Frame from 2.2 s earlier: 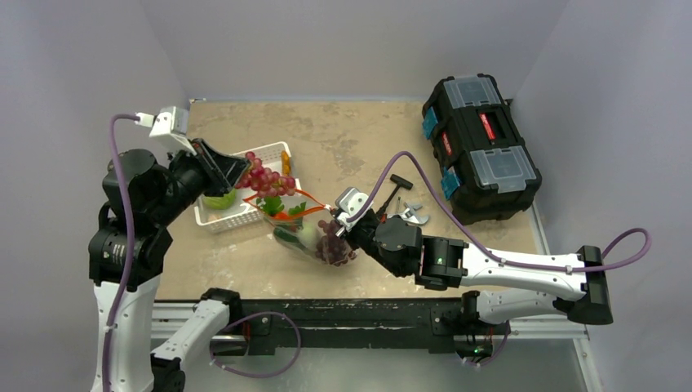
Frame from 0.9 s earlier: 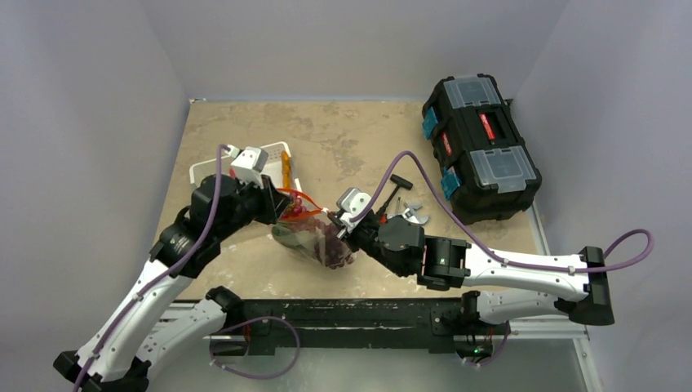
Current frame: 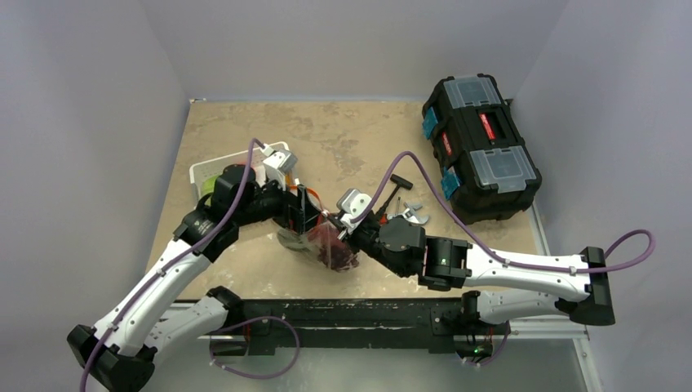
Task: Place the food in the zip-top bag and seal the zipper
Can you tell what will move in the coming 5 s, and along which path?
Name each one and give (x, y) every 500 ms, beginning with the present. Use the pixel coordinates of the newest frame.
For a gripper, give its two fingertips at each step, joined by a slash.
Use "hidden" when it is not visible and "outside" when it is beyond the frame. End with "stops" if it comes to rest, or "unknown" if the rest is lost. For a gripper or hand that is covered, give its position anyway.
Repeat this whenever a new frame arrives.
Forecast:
clear zip-top bag with orange zipper: (315, 232) (313, 232) (321, 230) stops
bunch of red grapes: (323, 237) (323, 245) (338, 241) (341, 241) (346, 241) (346, 241) (344, 242) stops
pink peach: (242, 173) (242, 173) (242, 173) (242, 173) (242, 173) (242, 173) (242, 173) (240, 174) (244, 160) (271, 150) (305, 196)
bunch of dark purple grapes: (339, 252) (342, 250) (352, 237) stops
orange carrot with green leaves: (292, 218) (289, 222) (302, 229) stops
dark green cucumber: (294, 240) (290, 241) (308, 247) (309, 247) (313, 246) (315, 247) (313, 249) (312, 250) (311, 250) (310, 249) (309, 242)
robot's left gripper: (307, 204)/(327, 217) (284, 189)/(308, 203) (231, 192)/(268, 191) (209, 210)/(236, 198) (218, 189)/(243, 179) (238, 166)/(264, 161) (226, 173)/(255, 170) (228, 173)/(249, 171) (231, 159)/(251, 157) (270, 142)/(289, 150) (298, 194)/(312, 211)
robot's right gripper: (329, 215)/(330, 213) (338, 216)/(339, 214) (360, 211)/(362, 210) (363, 212)/(364, 212) (370, 212)/(371, 211) (368, 213)/(370, 212) (364, 212)/(365, 212) (362, 213)/(363, 213) stops

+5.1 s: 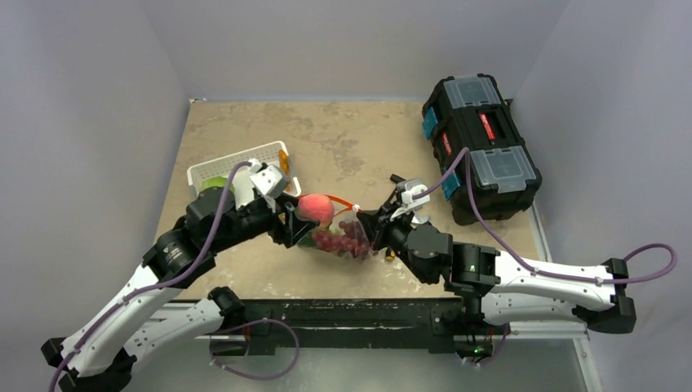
clear zip-top bag with orange zipper: (328, 230) (331, 227) (339, 228) (339, 228) (336, 229) (340, 233) stops
bunch of red grapes: (339, 241) (343, 241) (348, 244) (347, 243) (345, 242) (350, 248) stops
pink peach: (315, 210) (302, 197) (323, 212) (329, 212) (330, 206) (338, 221) (343, 230) stops
bunch of dark purple grapes: (357, 238) (361, 241) (370, 248) (369, 248) (365, 251) (372, 255) (374, 260) (367, 266) stops
orange carrot with green leaves: (306, 227) (310, 218) (312, 220) (311, 219) (310, 216) (312, 219) (316, 219) (322, 213) (319, 208) stops
dark green cucumber: (309, 240) (310, 236) (314, 237) (313, 236) (312, 231) (315, 237) (317, 239) (315, 233) stops
robot's left gripper: (302, 202)/(317, 218) (287, 193)/(306, 206) (307, 206)/(323, 220) (317, 202)/(333, 217) (320, 196)/(333, 210) (335, 213)/(344, 229) (328, 211)/(345, 230) (295, 197)/(314, 213) (213, 210)/(242, 195) (207, 213)/(221, 204) (207, 218)/(223, 211)

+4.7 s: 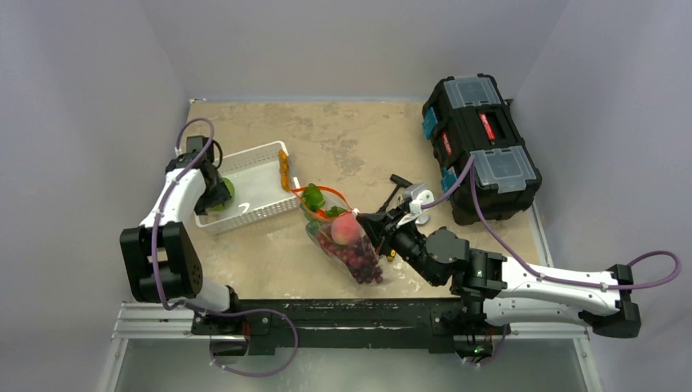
white garlic bulb: (215, 215) (215, 215) (222, 210) (235, 201) (280, 175) (315, 179) (329, 192) hidden hidden (331, 205) (331, 205)
robot's left gripper: (206, 213)/(221, 206) (207, 222)/(227, 214) (214, 222)/(226, 217) (218, 203)/(230, 198) (269, 173)/(281, 173) (314, 183)/(326, 187) (321, 190)/(332, 195) (328, 202)/(344, 211) (310, 197)/(334, 206) (283, 189)/(296, 186) (294, 187)/(303, 183)

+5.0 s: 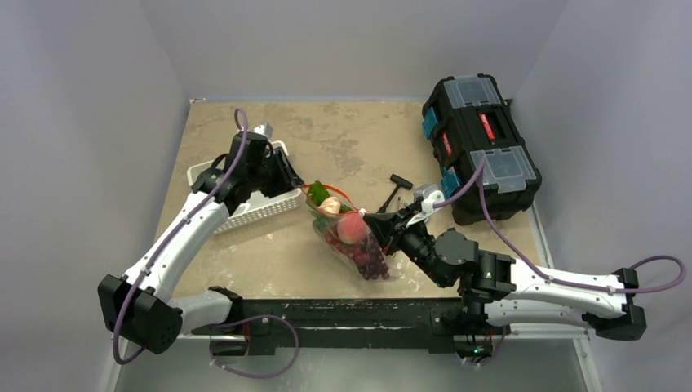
clear zip-top bag with orange zipper: (347, 232) (338, 226) (329, 220) (314, 231) (306, 247) (304, 254) (302, 255) stops
bunch of red grapes: (355, 249) (346, 245) (337, 241) (318, 251) (311, 265) hidden hidden hidden hidden hidden hidden
pink peach: (351, 227) (345, 227) (338, 227) (325, 244) (315, 262) (312, 268) (311, 275) stops
white garlic bulb: (331, 205) (325, 206) (318, 208) (305, 226) hidden hidden hidden hidden hidden hidden hidden
bunch of dark purple grapes: (371, 263) (361, 255) (351, 246) (338, 251) (333, 260) hidden hidden hidden hidden hidden hidden
orange carrot with green leaves: (323, 200) (317, 200) (311, 200) (296, 216) (284, 230) (281, 236) hidden (283, 235) hidden hidden (283, 240)
dark green cucumber: (323, 224) (317, 225) (311, 225) (296, 240) hidden hidden hidden hidden hidden hidden hidden
robot's left gripper: (293, 187)/(302, 183) (305, 194)/(313, 190) (305, 196)/(306, 196) (281, 211)/(282, 211) (271, 220)/(272, 220) (270, 221)/(271, 220) (270, 222)/(270, 221) (268, 224)/(268, 224) (267, 224)/(268, 223) (266, 225)/(267, 225) (261, 226)/(261, 225)
robot's right gripper: (365, 215)/(366, 214) (364, 215)/(365, 214) (364, 216)/(366, 215) (342, 231)/(345, 228) (307, 223)/(333, 198) (278, 237)/(280, 234) (289, 236)/(292, 233) (288, 245)/(297, 236) (273, 244)/(281, 235) (283, 242)/(285, 240) (278, 250)/(293, 233)

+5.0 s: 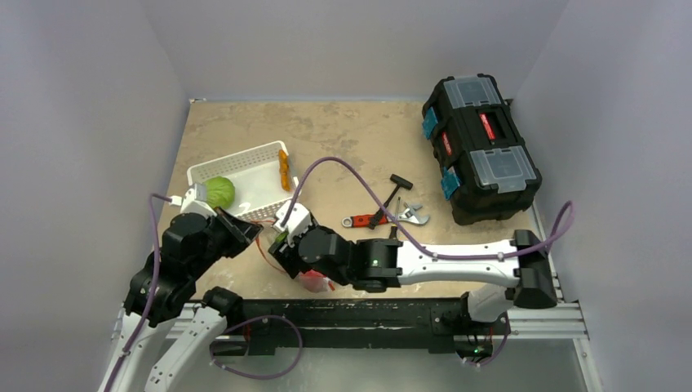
clear zip-top bag with orange zipper: (296, 256) (294, 254) (293, 254) (287, 252) (283, 252) (285, 245) (287, 240) stops
bunch of red grapes: hidden (294, 267) (296, 267) (291, 271) (290, 272) (297, 264) (301, 258) (303, 255) stops
pink peach: (311, 277) (309, 275) (312, 273) (310, 265) (307, 259) (309, 247) (312, 239) (314, 235) stops
white garlic bulb: hidden (294, 261) (293, 259) (287, 260) (282, 261) (285, 252) (288, 248) (290, 246) stops
bunch of dark purple grapes: hidden (322, 260) (325, 261) (317, 267) (313, 269) (317, 257) (321, 249) (322, 245) stops
orange carrot with green leaves: (283, 240) (288, 244) (285, 243) (273, 242) (267, 244) (264, 236) (263, 233) (263, 235) (265, 236) stops
robot's left gripper: (260, 226)/(261, 225) (258, 225)/(259, 225) (257, 226)/(258, 225) (235, 230)/(241, 226) (240, 218)/(259, 230) (287, 191)/(303, 213) (310, 199)/(320, 225) (306, 207)/(310, 215) stops
robot's right gripper: (277, 252)/(294, 232) (313, 287)/(327, 255) (315, 290)/(325, 272) (311, 256)/(313, 253) (305, 249)/(306, 246) (309, 229)/(310, 226) (315, 218)/(315, 215) (316, 216)/(317, 214) (322, 226)/(327, 206) (323, 217)/(327, 202) (339, 210)/(347, 191)

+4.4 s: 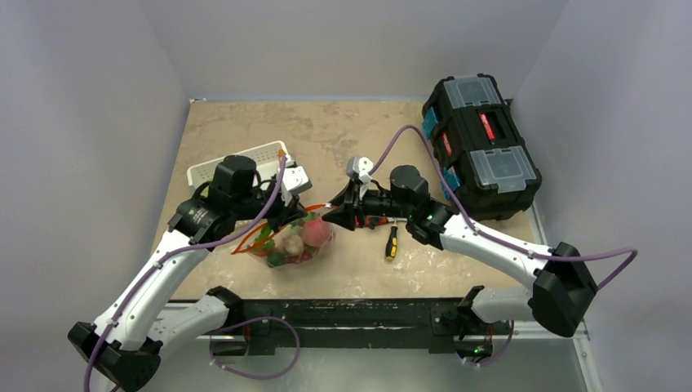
robot's right gripper: (322, 217)/(325, 206) (335, 208)/(344, 190) (332, 205)/(334, 187) (331, 208)/(331, 202) (328, 207)/(328, 204) (325, 212)/(325, 208) (319, 216)/(319, 209) (319, 221)/(319, 208) (329, 216)/(329, 206) (328, 217)/(328, 210) (325, 215)/(325, 211)

